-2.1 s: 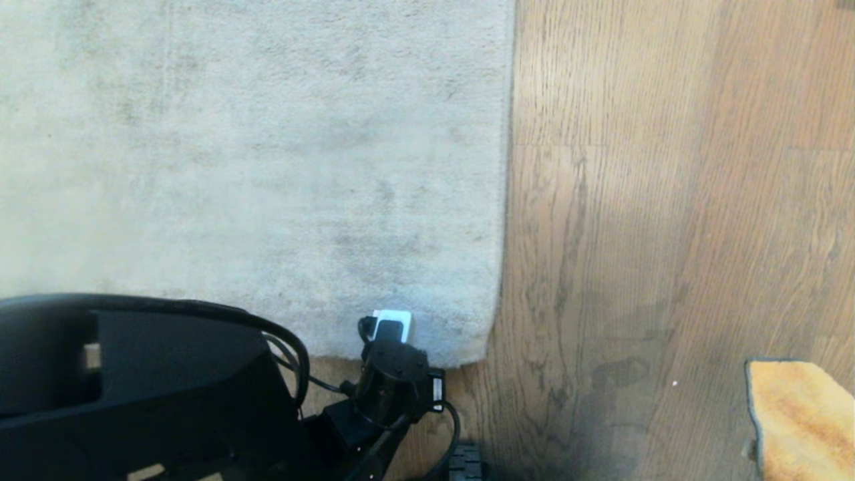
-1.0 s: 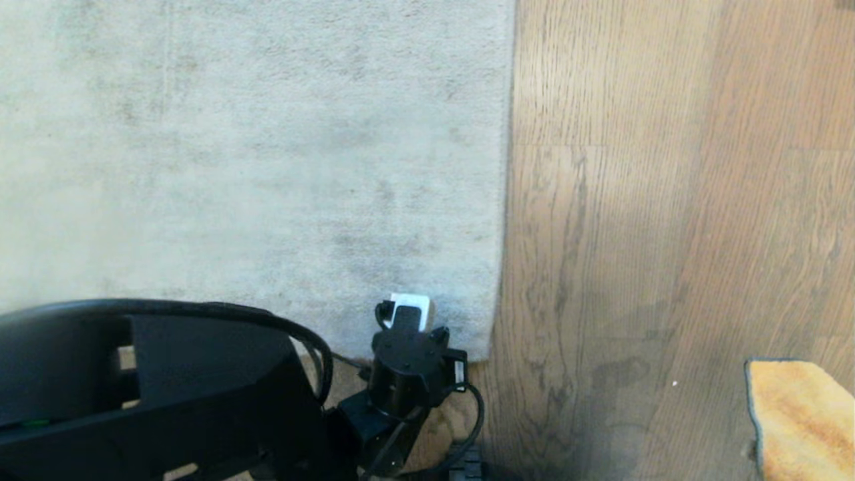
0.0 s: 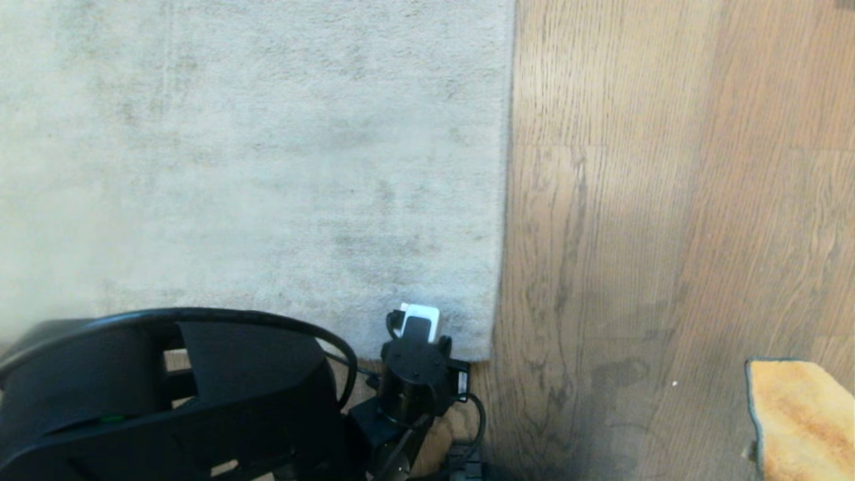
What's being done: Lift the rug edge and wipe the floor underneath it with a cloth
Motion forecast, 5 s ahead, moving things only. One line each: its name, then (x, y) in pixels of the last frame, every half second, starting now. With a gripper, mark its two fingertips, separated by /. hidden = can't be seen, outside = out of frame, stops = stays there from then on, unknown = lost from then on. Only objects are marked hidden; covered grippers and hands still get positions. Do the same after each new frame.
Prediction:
robot's left gripper: (450, 344)/(451, 345) (439, 321)/(441, 322) (398, 315)/(400, 315) (312, 296)/(314, 296) (184, 293)/(187, 294) (80, 330)/(83, 330) (60, 414)/(62, 415) (76, 455)/(79, 456) outside outside outside

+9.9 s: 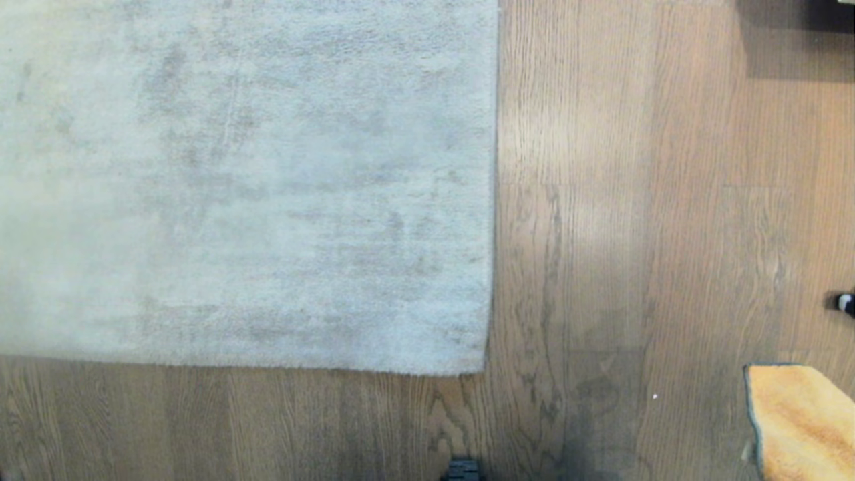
light grey rug: (247, 183) (245, 188) (243, 193) (243, 200) (248, 213) (255, 229) (263, 244) (269, 259) (271, 279) (271, 297) (271, 299)
yellow cloth with grey trim: (802, 425) (802, 428) (802, 431) (802, 435) (801, 439) (800, 445) (800, 450) (799, 456) (798, 465) stops

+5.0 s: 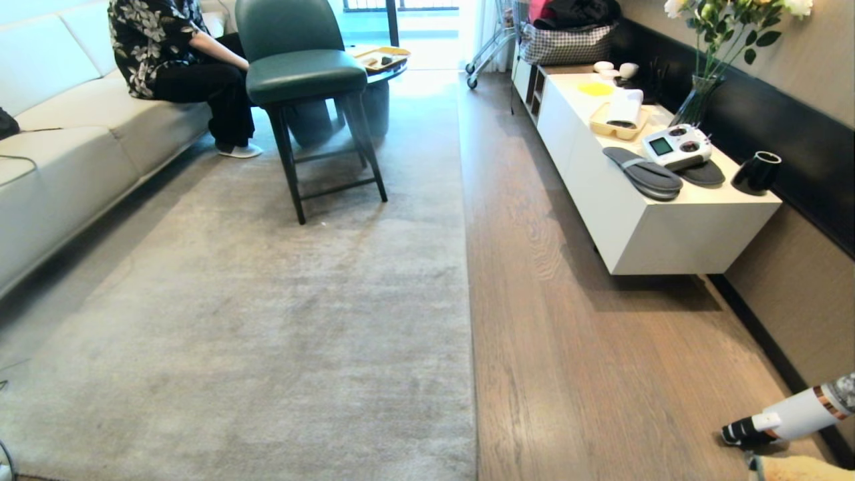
light grey rug: (271, 299) (271, 299) (271, 299) (271, 300) (273, 304) (278, 310) (283, 317) (288, 322) (293, 325) (297, 328) (299, 330)

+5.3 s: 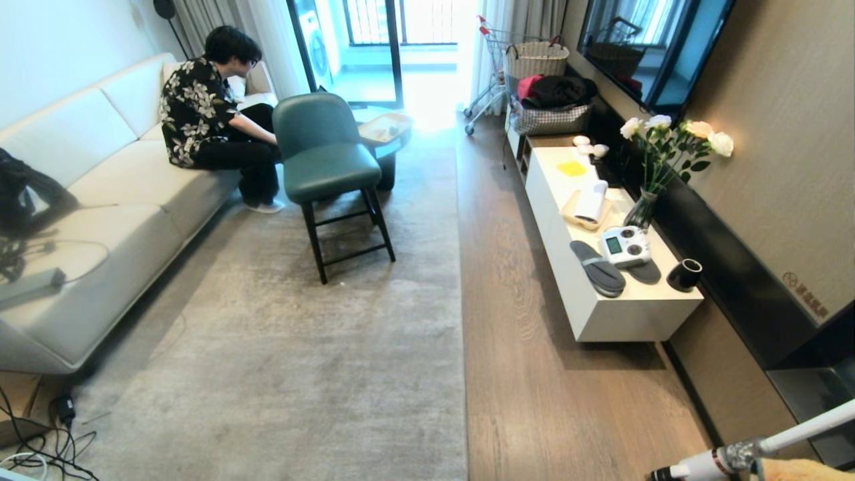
light grey rug: (301, 331) (301, 331) (301, 331) (301, 331) (301, 331) (298, 331) (282, 331) (262, 330) (254, 329) stops

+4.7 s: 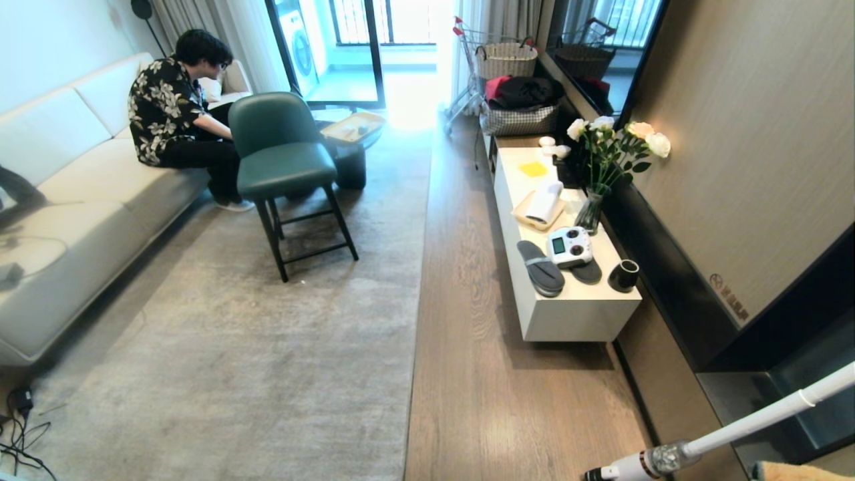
light grey rug: (255, 329) (255, 329) (255, 329) (255, 329) (253, 328) (250, 326) (247, 322) (242, 318) (238, 313) (236, 306) (235, 298)

